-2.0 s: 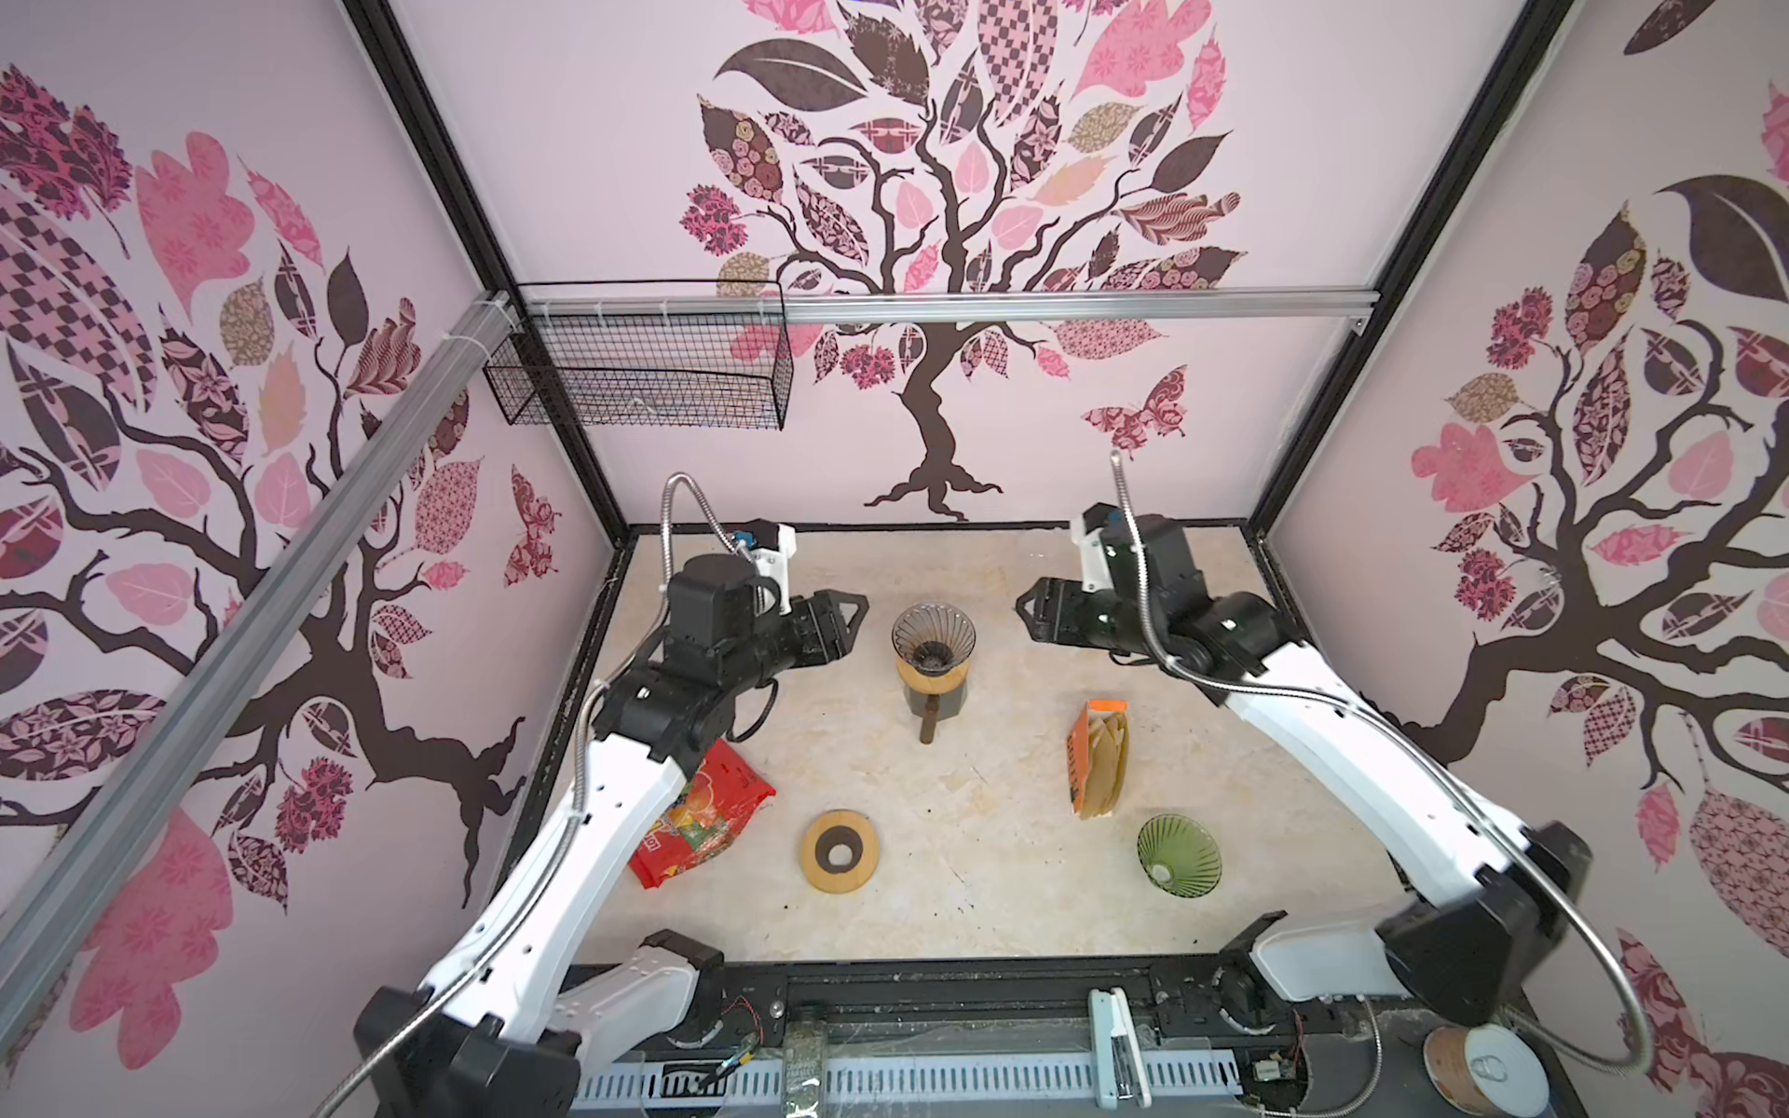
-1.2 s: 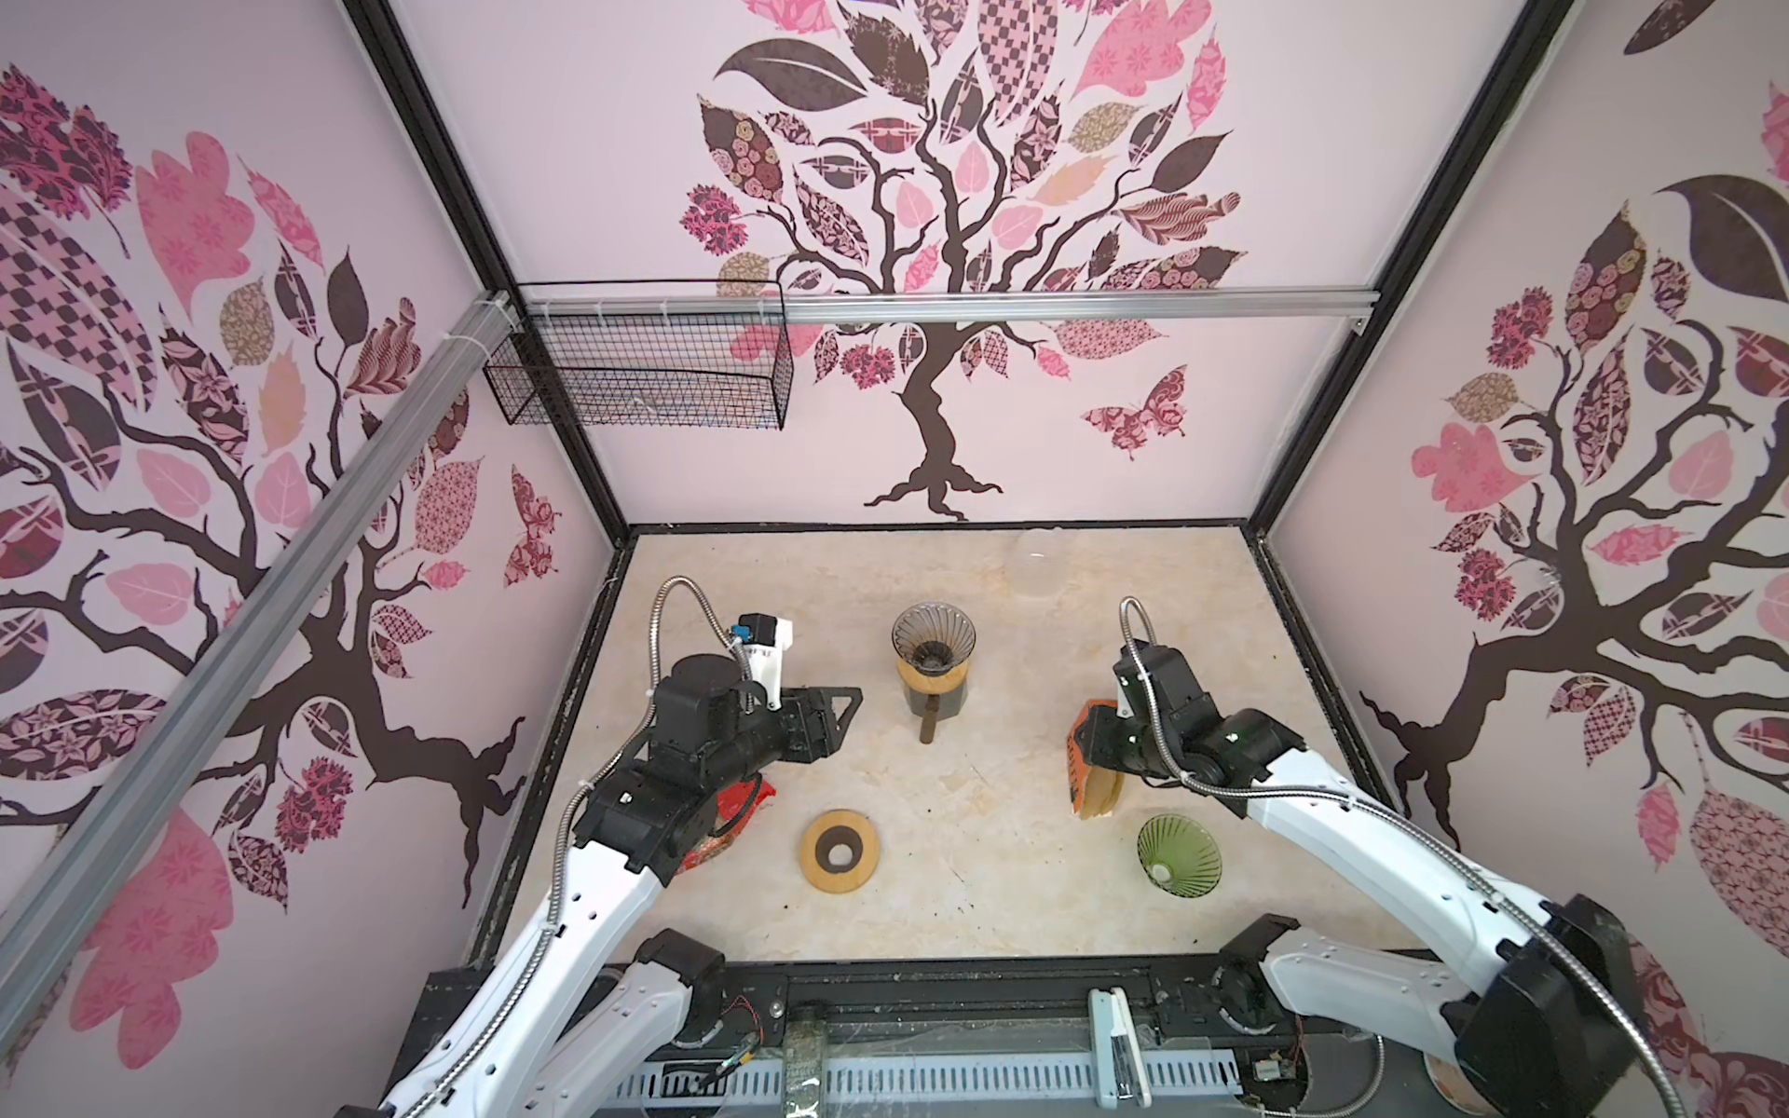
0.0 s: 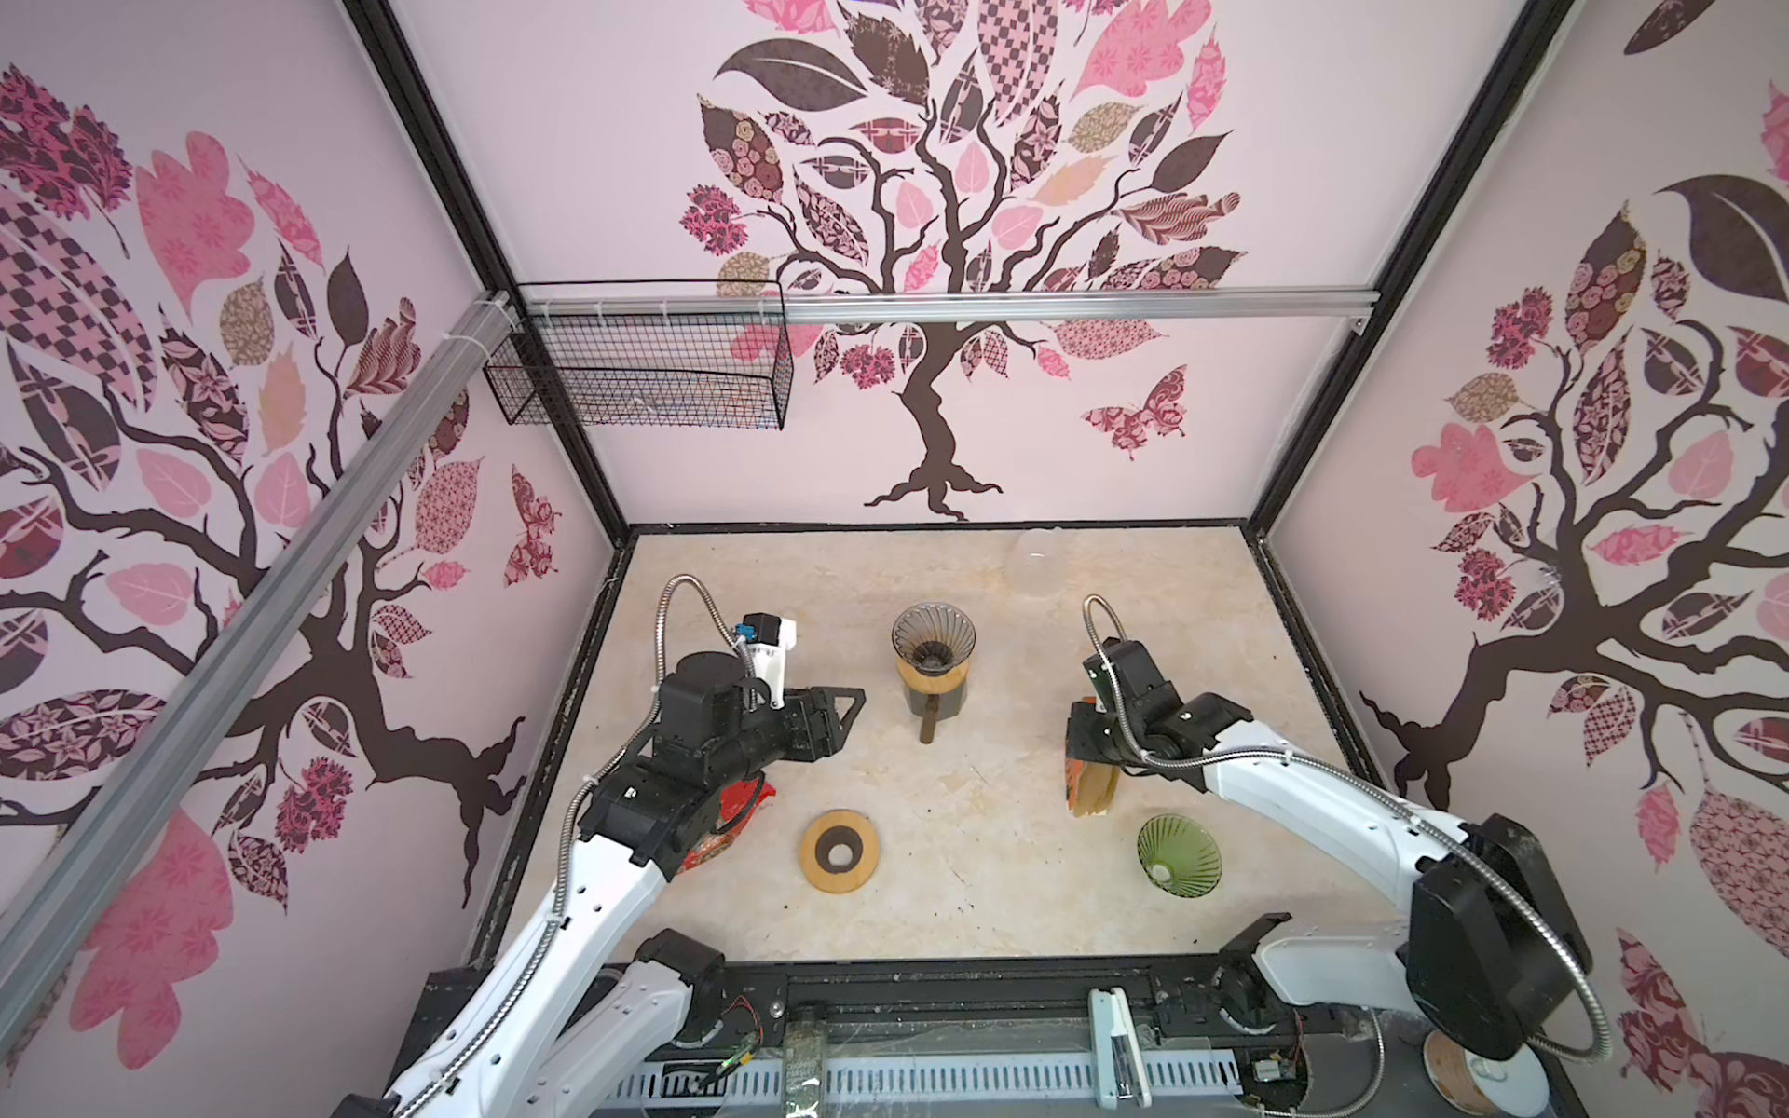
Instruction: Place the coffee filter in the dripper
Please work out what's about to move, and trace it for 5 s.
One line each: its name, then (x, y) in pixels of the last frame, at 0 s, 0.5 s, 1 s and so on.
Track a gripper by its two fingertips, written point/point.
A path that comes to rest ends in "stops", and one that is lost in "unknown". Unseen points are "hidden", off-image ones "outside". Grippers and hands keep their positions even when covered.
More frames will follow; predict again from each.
orange coffee filter pack: (1093, 755) (1071, 716) stops
brown paper coffee filter: (1093, 757) (1071, 721) stops
right gripper: (1068, 741)/(1079, 752) (1048, 702)/(1059, 713) (1037, 685)/(1048, 699) (1060, 668)/(1069, 682) (1063, 676)/(1073, 690) (1055, 688)/(1069, 700) (1052, 692)/(1066, 702) stops

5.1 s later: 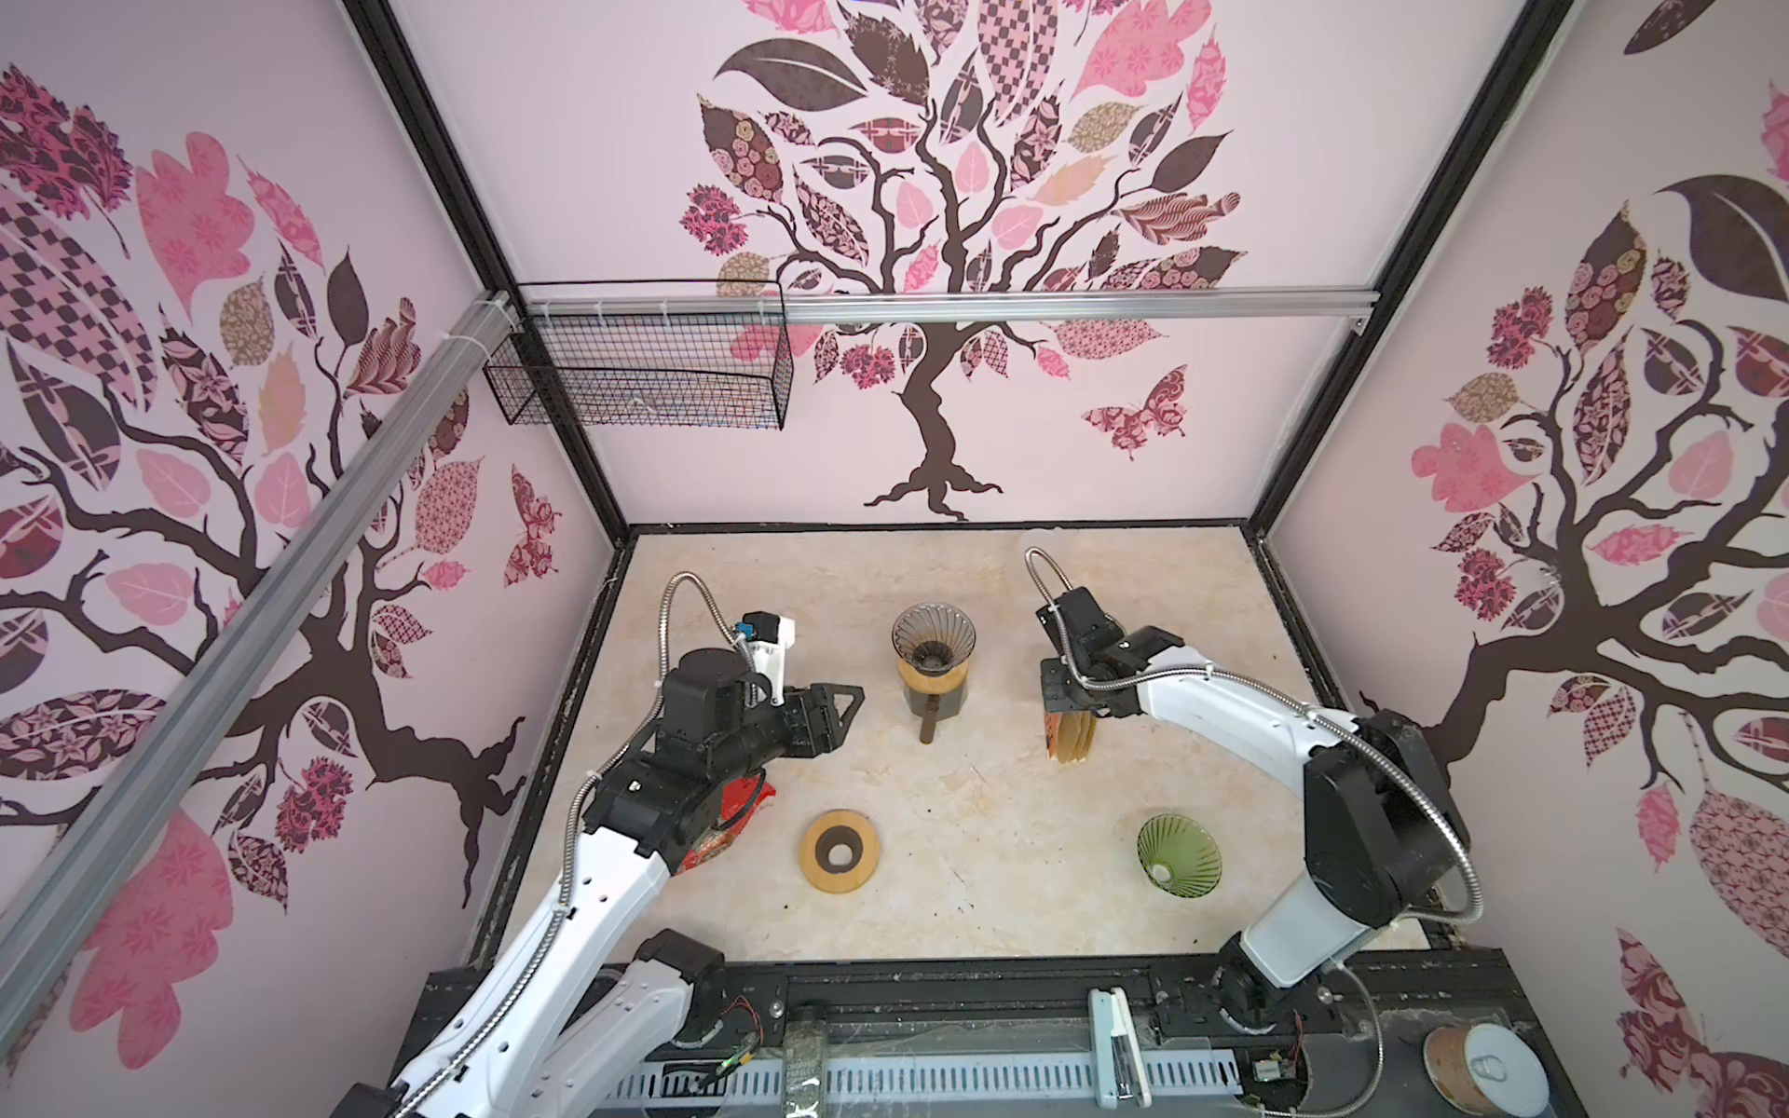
brown paper coffee filter: (1071, 710) (1068, 708) (1066, 700) (1066, 688) (1061, 668) (1007, 637) (954, 640) (941, 640) stops
right gripper: (1048, 702)/(1057, 704) (1053, 695)/(1059, 697) (1061, 684)/(1066, 687) (1070, 673)/(1075, 676) (1073, 658)/(1078, 661) (1020, 631)/(1024, 636) (959, 628)/(964, 630) (945, 632)/(950, 633) (931, 636)/(936, 637) stops

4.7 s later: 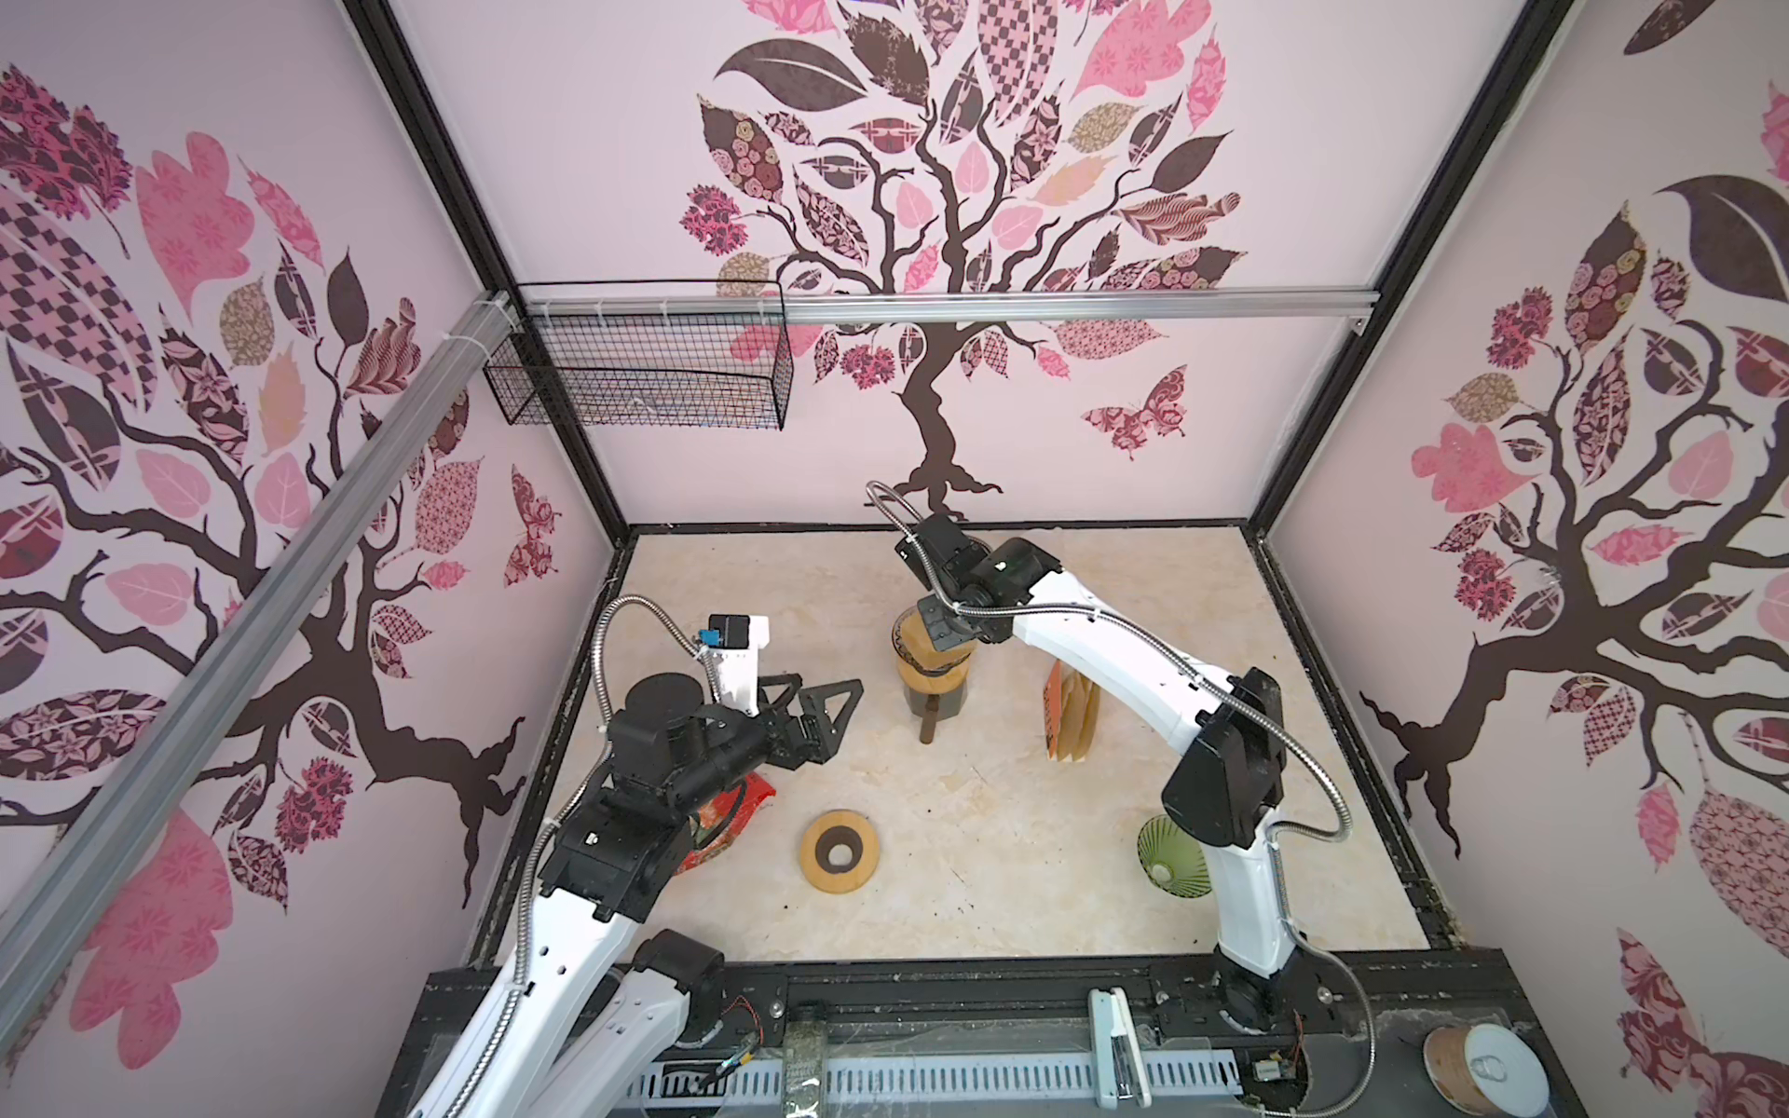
left gripper: (864, 682)/(853, 704) (862, 681)/(853, 703) (861, 679)/(853, 702) (865, 675)/(855, 699) (881, 661)/(873, 683) (916, 613)/(914, 633) stops
right gripper: (931, 637)/(936, 637) (927, 633)/(938, 635) (923, 629)/(939, 632) (945, 619)/(960, 629) (980, 613)/(986, 635) (963, 620)/(971, 639) (958, 630)/(964, 647) stops

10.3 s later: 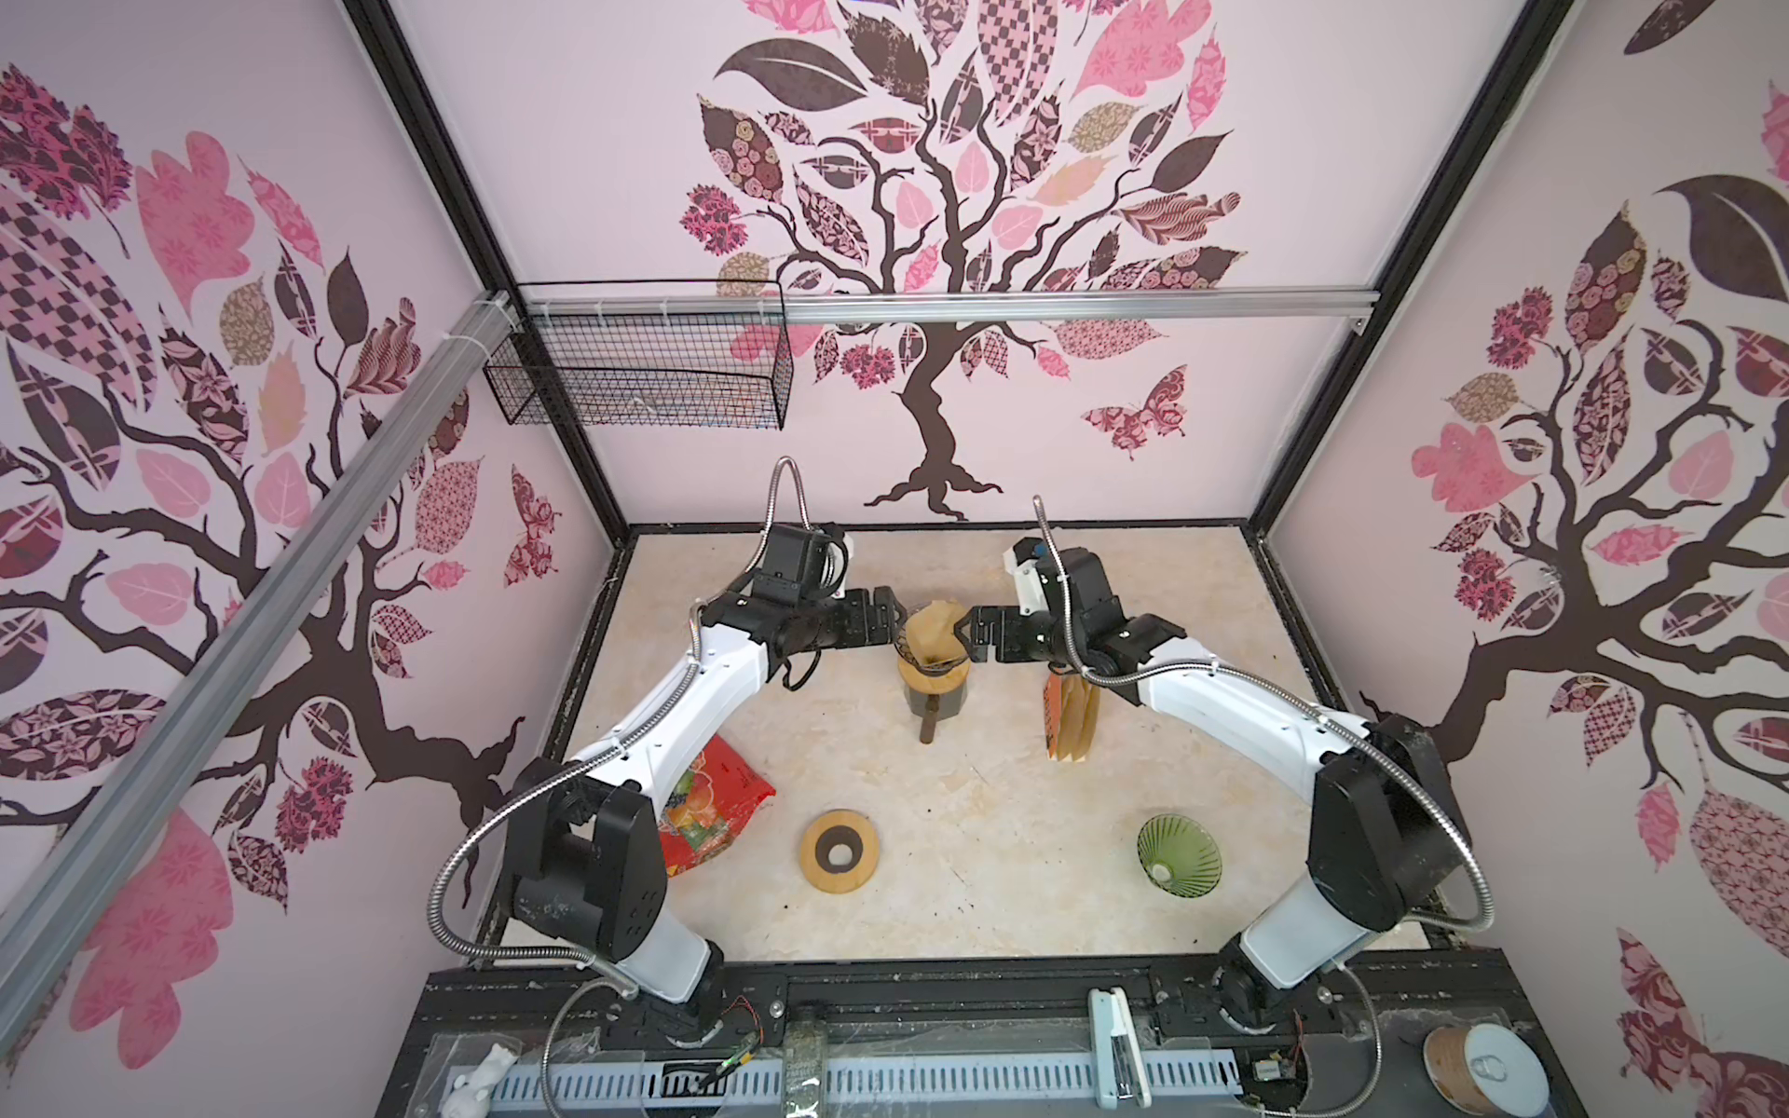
left gripper: (906, 607)/(903, 626) (919, 620)/(916, 639) (914, 631)/(912, 648) (911, 629)/(909, 646) (911, 606)/(908, 623) (911, 605)/(908, 622) (912, 601)/(908, 619) (907, 603)/(897, 628) (880, 651)/(865, 684) (889, 674)/(873, 704) (892, 674)/(875, 704)
right gripper: (953, 626)/(962, 646) (953, 626)/(962, 646) (956, 634)/(962, 651) (956, 634)/(962, 651) (953, 634)/(962, 651) (953, 630)/(963, 648) (955, 624)/(967, 645) (977, 609)/(987, 634) (1027, 574)/(1031, 599) (1017, 525)/(1026, 547) (998, 537)/(1012, 556)

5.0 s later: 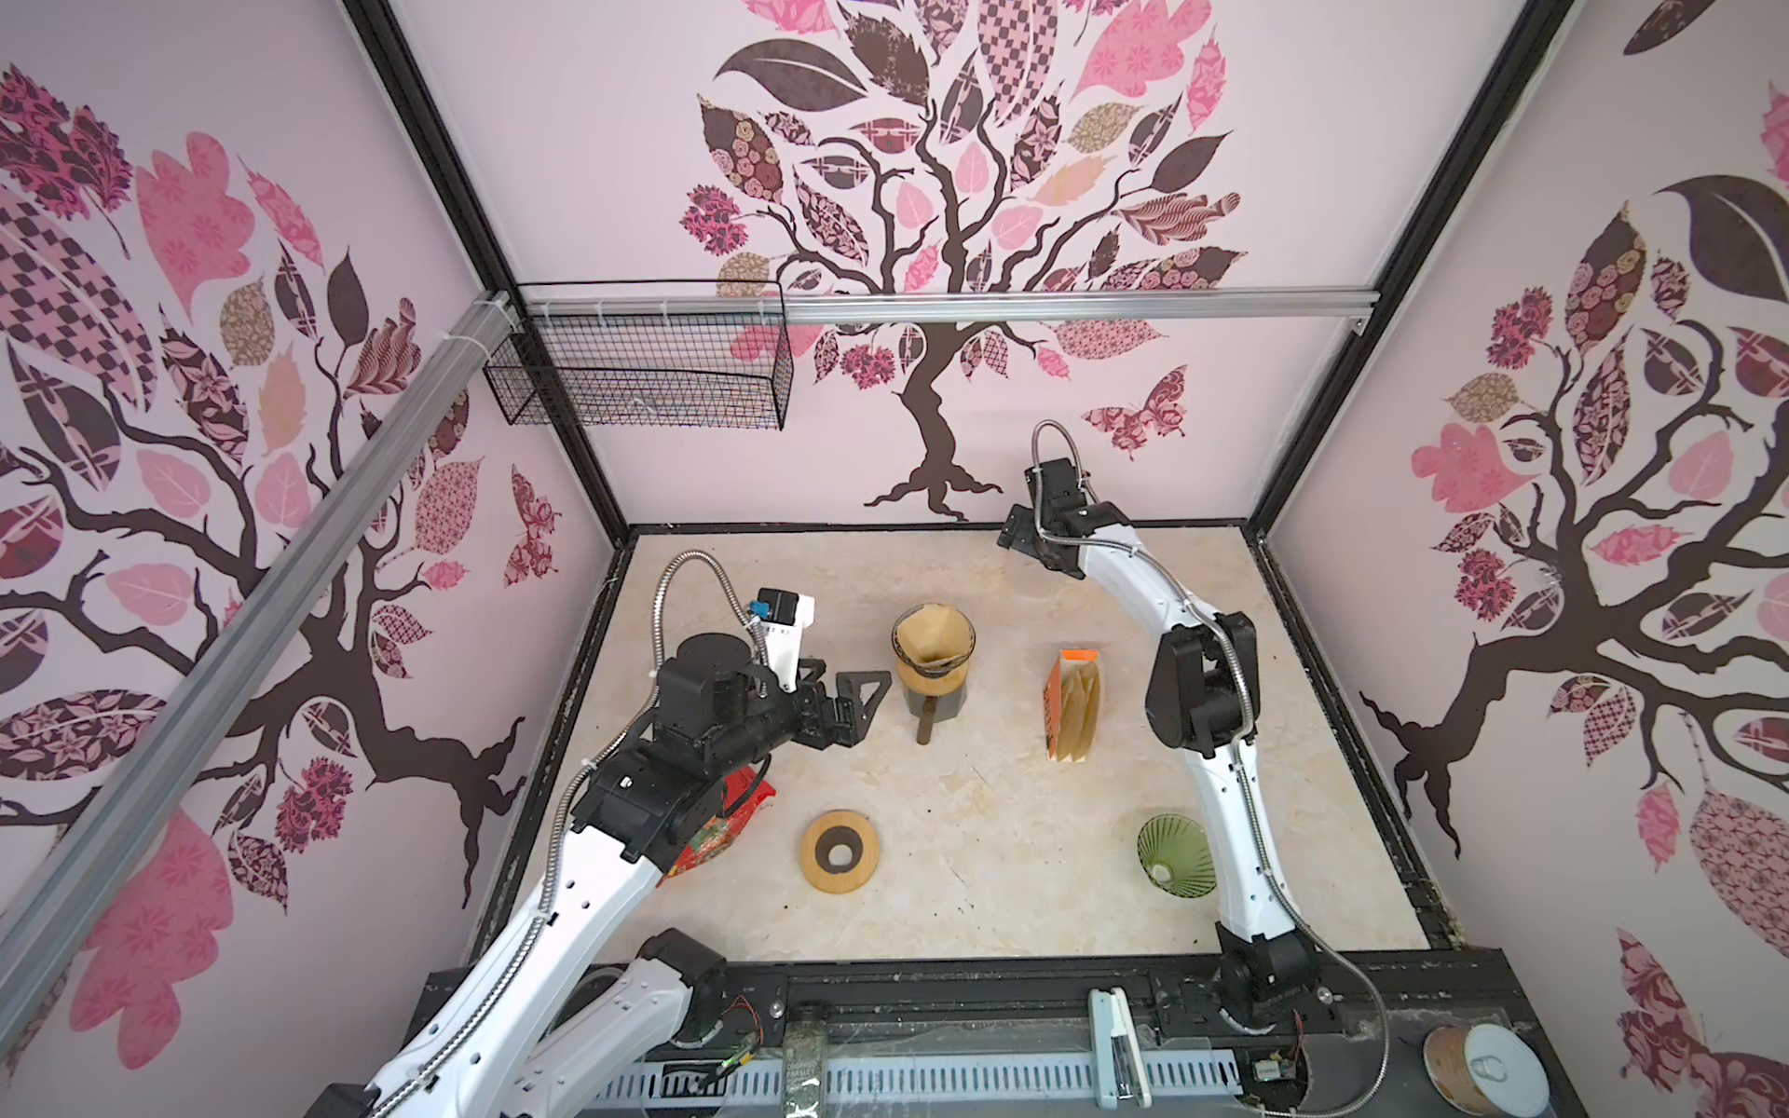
translucent plastic cup: (1034, 565) (1034, 565) (1034, 565) (1030, 570) (1025, 584) (1021, 603) (1018, 619) (1015, 634) stops
left gripper: (892, 674)/(875, 704) (891, 670)/(875, 701) (889, 668)/(874, 699) (889, 668)/(872, 699) (889, 668)/(872, 699) (889, 668)/(872, 699) (889, 668)/(872, 699) (889, 668)/(872, 699) (885, 667)/(871, 698) (869, 683)/(855, 716) (825, 755)/(811, 794)
right gripper: (998, 537)/(1012, 556) (995, 549)/(1009, 566) (996, 553)/(1009, 570) (998, 555)/(1006, 572) (1000, 565)/(1003, 584) (996, 586)/(999, 607) (989, 602)/(993, 626) (984, 620)/(987, 646) (988, 618)/(993, 643) (1005, 582)/(1010, 609) (1057, 618)/(1068, 654)

